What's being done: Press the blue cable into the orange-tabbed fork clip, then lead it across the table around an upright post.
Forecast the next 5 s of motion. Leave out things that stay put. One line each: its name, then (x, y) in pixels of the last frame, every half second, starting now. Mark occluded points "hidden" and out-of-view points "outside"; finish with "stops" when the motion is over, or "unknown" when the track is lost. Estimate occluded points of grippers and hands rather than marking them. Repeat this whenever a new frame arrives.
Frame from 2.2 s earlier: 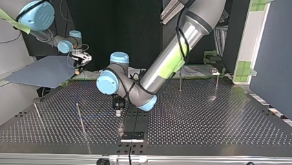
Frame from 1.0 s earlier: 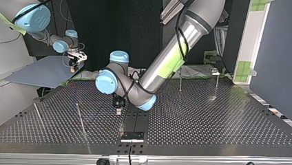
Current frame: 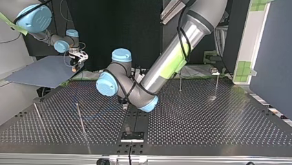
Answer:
robot's left gripper: (125, 105) (119, 104) (109, 99) (99, 101) (93, 104) (89, 103) (91, 103) (99, 106) (100, 106) (103, 101) (106, 104)

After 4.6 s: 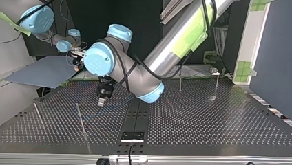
robot's left gripper: (103, 101) (108, 105) (110, 104) (116, 103) (123, 96) (130, 89) (136, 79) (144, 67) (151, 61) (157, 55) (164, 49)

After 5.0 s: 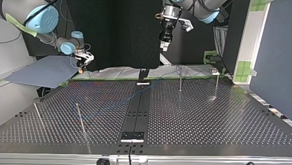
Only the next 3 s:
robot's left gripper: (164, 49) (168, 39) stops

